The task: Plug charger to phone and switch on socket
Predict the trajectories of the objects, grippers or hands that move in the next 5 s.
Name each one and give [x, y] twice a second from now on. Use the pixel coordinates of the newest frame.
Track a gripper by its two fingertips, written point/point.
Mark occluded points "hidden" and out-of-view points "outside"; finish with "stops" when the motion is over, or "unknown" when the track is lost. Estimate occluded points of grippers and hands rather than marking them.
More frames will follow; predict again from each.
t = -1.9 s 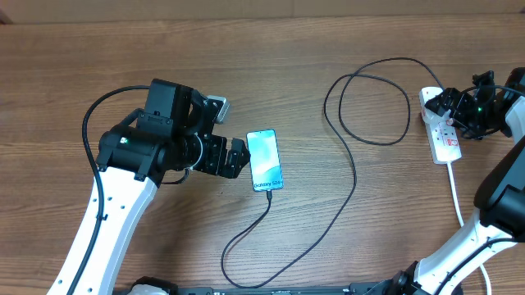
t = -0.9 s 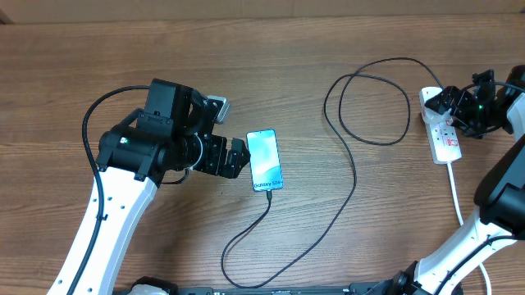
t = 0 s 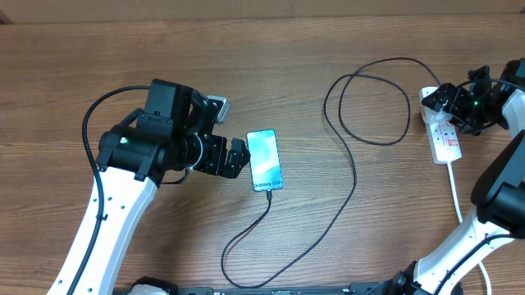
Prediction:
robot's right gripper: [424, 102]/[451, 119] [423, 102]/[449, 119] [422, 103]/[449, 120] [422, 104]/[449, 121] [421, 106]/[449, 122] [422, 103]/[449, 120] [421, 104]/[449, 120] [421, 105]/[448, 120] [421, 105]/[448, 121] [419, 105]/[445, 120] [423, 109]/[450, 130]

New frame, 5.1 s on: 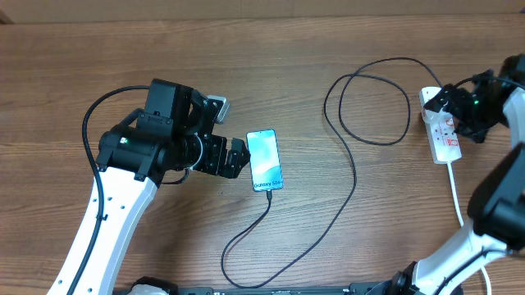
robot's left gripper: [209, 149]/[248, 158] [209, 149]/[248, 158] [209, 149]/[248, 158] [209, 149]/[248, 158] [199, 138]/[239, 150] [183, 138]/[227, 162] [160, 152]/[209, 171] [152, 159]/[198, 172] [144, 169]/[190, 176] stops
robot's right gripper: [427, 107]/[455, 128] [457, 83]/[495, 111] [465, 84]/[504, 115] stops

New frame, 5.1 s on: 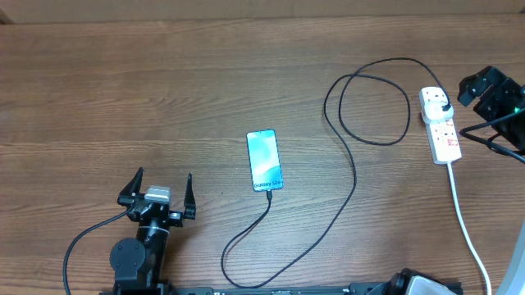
robot's right gripper: [464, 85]/[503, 115] [464, 85]/[503, 115] [465, 85]/[504, 115] [459, 77]/[500, 101] [401, 104]/[445, 104] [383, 147]/[422, 145] [375, 164]/[413, 164] stops

